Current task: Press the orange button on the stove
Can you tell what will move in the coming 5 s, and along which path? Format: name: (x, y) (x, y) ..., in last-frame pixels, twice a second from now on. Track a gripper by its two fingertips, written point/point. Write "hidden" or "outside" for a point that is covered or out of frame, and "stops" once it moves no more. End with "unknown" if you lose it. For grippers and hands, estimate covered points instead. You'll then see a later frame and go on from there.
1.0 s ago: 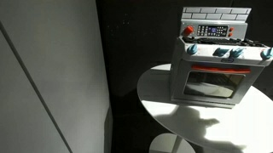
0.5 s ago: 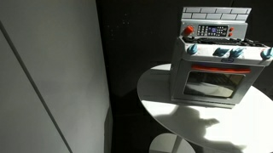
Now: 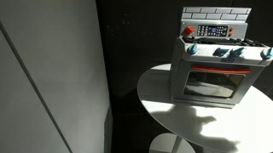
black robot gripper: outside outside (258, 22)/(270, 23) (248, 22)/(265, 23) (239, 22)/(260, 22) (233, 22)/(256, 22) (231, 22)/(254, 22) (231, 26)/(254, 25) (232, 28)/(255, 27) (233, 30)/(256, 29) (231, 30)/(254, 30)

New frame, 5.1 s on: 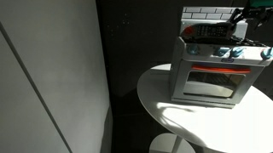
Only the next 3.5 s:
black robot gripper: (231, 30)/(254, 30) (230, 29)/(253, 28) (230, 29)/(253, 28) (232, 29)/(255, 28) (236, 28)/(259, 27) (241, 26)/(265, 26) (257, 22)/(271, 22) outside

